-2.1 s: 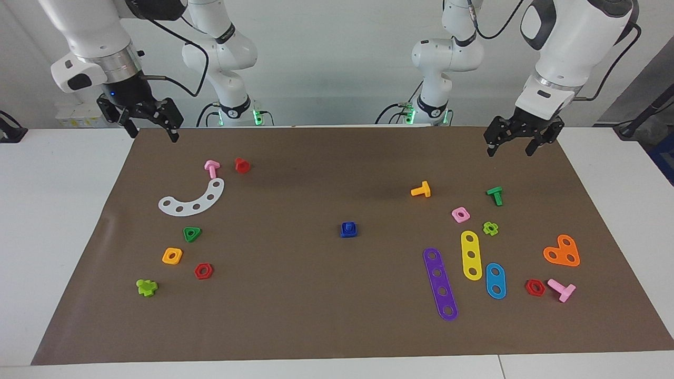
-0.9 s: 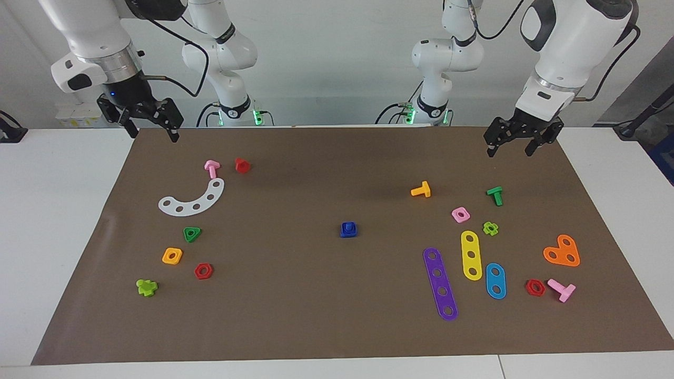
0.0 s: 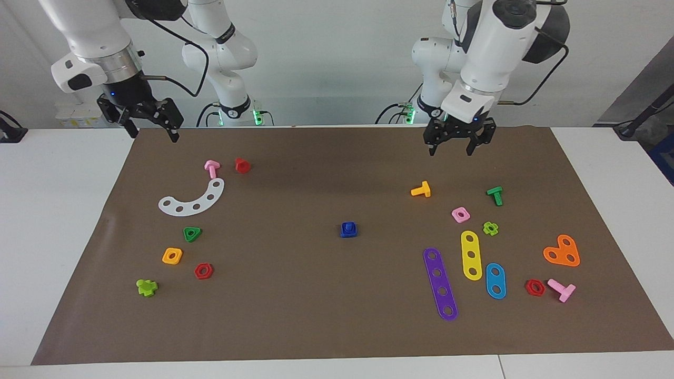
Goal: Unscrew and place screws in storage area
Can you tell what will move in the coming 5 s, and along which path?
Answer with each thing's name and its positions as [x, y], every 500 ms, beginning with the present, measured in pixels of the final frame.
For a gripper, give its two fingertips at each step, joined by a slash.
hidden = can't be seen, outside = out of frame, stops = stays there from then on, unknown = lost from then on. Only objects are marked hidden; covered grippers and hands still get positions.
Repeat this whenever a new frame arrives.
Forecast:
robot's left gripper: [424, 154]/[458, 153] [367, 183]/[398, 180] [340, 205]/[369, 201] [336, 225]/[363, 220] [337, 234]/[362, 230] stops

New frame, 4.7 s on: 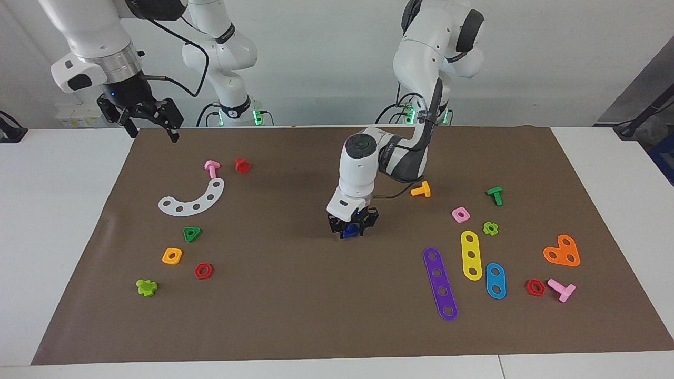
blue square nut: [351, 227] [351, 227] [351, 227] [351, 226] [351, 226] [351, 225] [352, 224] [357, 223] [391, 221] [421, 227] [431, 230]
robot's left gripper: [341, 237]/[359, 234] [343, 236]/[362, 232] [342, 232]/[360, 228] [342, 231]/[359, 227] [342, 230]/[358, 227] [344, 230]/[357, 227] [344, 230]/[357, 228] [346, 221]/[361, 218] [388, 222]/[403, 219] [425, 226]/[440, 226] [427, 224]/[453, 226]

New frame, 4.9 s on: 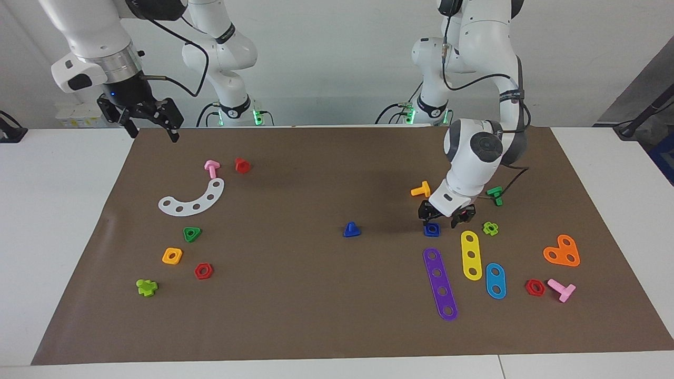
blue triangular-head screw: [352, 230] [352, 230] [352, 230] [352, 230] [352, 230] [352, 230] [352, 230] [351, 229] [345, 228] [266, 224] [224, 230]
robot's left gripper: [427, 225]/[450, 227] [465, 195]/[498, 196] [494, 154]/[529, 153] [498, 147]/[533, 145] [499, 151]/[535, 152] [508, 153]/[545, 154] stops
robot's right gripper: [136, 135]/[174, 139] [158, 139]/[197, 141] [233, 176]/[271, 176] [317, 219]/[349, 219] [333, 225]/[362, 224] [339, 228]/[360, 227] [341, 231]/[357, 230] [344, 231]/[354, 231] [346, 229]/[351, 229] [274, 223]/[281, 223] [212, 230]/[218, 230]

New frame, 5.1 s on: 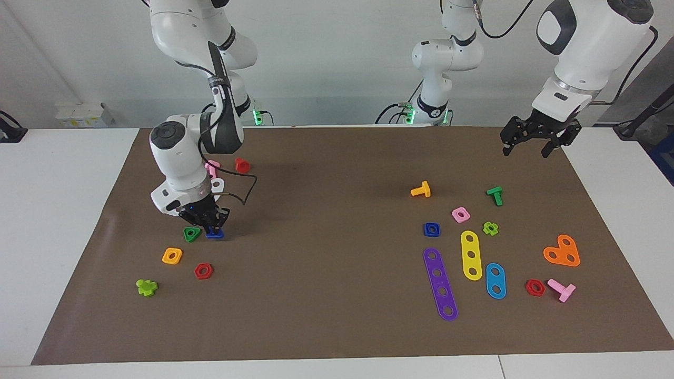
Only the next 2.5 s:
robot's right gripper: [210, 231]/[216, 232] [208, 233]/[218, 233] [186, 228]/[217, 231] [148, 164]/[181, 169] [134, 131]/[171, 137] [133, 132]/[172, 135]

